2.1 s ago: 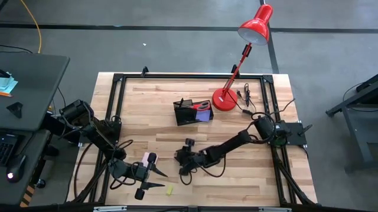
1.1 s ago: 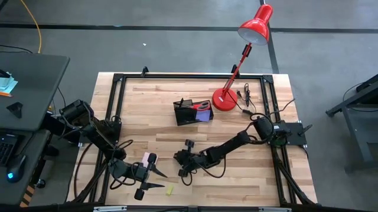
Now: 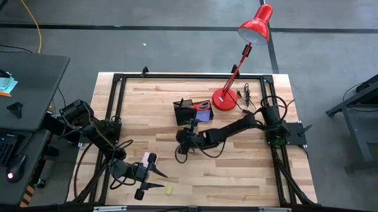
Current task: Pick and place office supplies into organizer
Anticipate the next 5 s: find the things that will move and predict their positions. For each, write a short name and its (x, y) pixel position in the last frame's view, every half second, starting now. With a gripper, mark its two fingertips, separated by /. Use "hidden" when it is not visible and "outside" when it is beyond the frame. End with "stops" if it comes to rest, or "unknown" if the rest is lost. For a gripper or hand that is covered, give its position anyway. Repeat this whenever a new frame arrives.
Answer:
robot's right gripper: (178, 133)/(178, 131) (182, 117)/(183, 116) (181, 118)/(183, 115) (181, 125)/(182, 121) (201, 133)/(201, 129) (205, 127)/(205, 122) (204, 122)/(205, 118) (205, 120)/(205, 116) (206, 117)/(206, 114) (206, 113)/(206, 112) (209, 109)/(209, 109)

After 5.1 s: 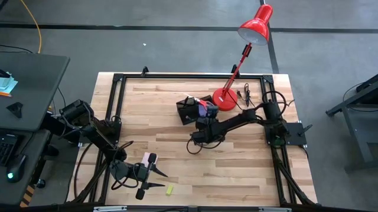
red-handled scissors: (204, 104) (207, 99) (201, 108) (197, 110) (200, 123) (203, 143) (203, 146) (201, 146) (196, 148) stops
robot's left gripper: (167, 178)/(165, 186) (167, 178)/(165, 186) (167, 178)/(165, 186) (168, 178)/(165, 185) (168, 156)/(170, 163) (186, 150)/(187, 158) (193, 144)/(194, 151) (198, 142)/(198, 149) (199, 144)/(199, 151) (199, 143)/(200, 150) (199, 145)/(199, 146)
robot's right gripper: (209, 110)/(209, 109) (212, 105)/(212, 104) (209, 111)/(209, 110) (205, 113)/(205, 113) (207, 124)/(207, 124) (211, 145)/(211, 145) (212, 148)/(211, 147) (210, 148)/(210, 148) (206, 149)/(206, 149) (203, 150)/(203, 150) (203, 147)/(203, 146)

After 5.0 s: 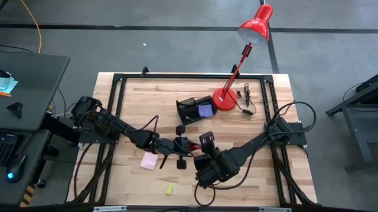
red-handled scissors: (194, 147) (194, 145) (198, 147) (196, 140) (192, 130) (190, 126) stops
robot's left gripper: (199, 145)/(199, 146) (199, 144)/(199, 145) (202, 143)/(202, 145) (198, 148)/(198, 150) (195, 133)/(194, 134) stops
robot's right gripper: (203, 147)/(203, 146) (211, 148)/(211, 145) (225, 158)/(227, 153) (228, 154)/(231, 149) (224, 147)/(228, 142) (217, 130)/(221, 127) (210, 159)/(213, 155) (211, 154)/(212, 149) (204, 138)/(206, 132) (195, 135)/(197, 129) (193, 131)/(193, 130)

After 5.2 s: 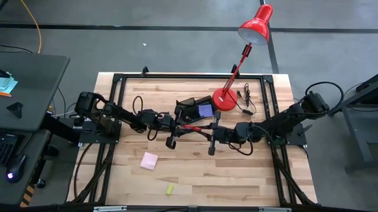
red-handled scissors: (189, 127) (192, 119) (195, 111) (198, 102) (195, 101) (192, 100) (189, 104) (187, 108) stops
robot's left gripper: (195, 130)/(194, 132) (196, 124)/(196, 130) (190, 125)/(191, 133) (181, 147)/(179, 157) (177, 155)/(174, 165) (177, 155)/(174, 165) (177, 156)/(174, 166) (178, 163)/(174, 172) (174, 161)/(178, 170) (170, 159)/(175, 167) (163, 155)/(168, 162)
robot's right gripper: (193, 129)/(193, 128) (197, 123)/(197, 123) (200, 114)/(200, 114) (198, 103)/(198, 102) (194, 98)/(194, 98) (190, 100)/(191, 98) (188, 108)/(189, 101) (195, 154)/(192, 148) (203, 154)/(203, 148) (208, 157)/(208, 151) (208, 156)/(208, 150)

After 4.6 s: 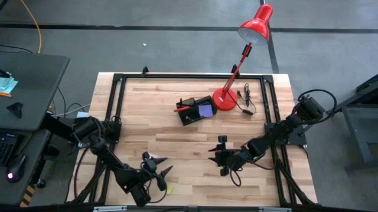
robot's left gripper: (168, 158)/(173, 165) (163, 155)/(168, 161) (162, 153)/(168, 161) (160, 150)/(169, 161) (159, 153)/(168, 164) (169, 178)/(170, 193) (169, 181)/(171, 195) (171, 180)/(173, 193) (171, 183)/(171, 194) (170, 183)/(171, 193) (172, 181)/(173, 186)

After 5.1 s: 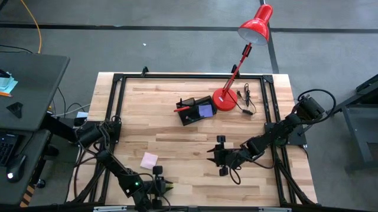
robot's left gripper: (173, 181)/(173, 185) (179, 169)/(179, 170) (175, 195)/(175, 196) (168, 184)/(168, 184) (166, 178)/(168, 185) (168, 177)/(171, 187) (167, 181)/(168, 191) (172, 177)/(171, 186) (172, 174)/(173, 183) (171, 174)/(172, 183) (172, 173)/(172, 179)

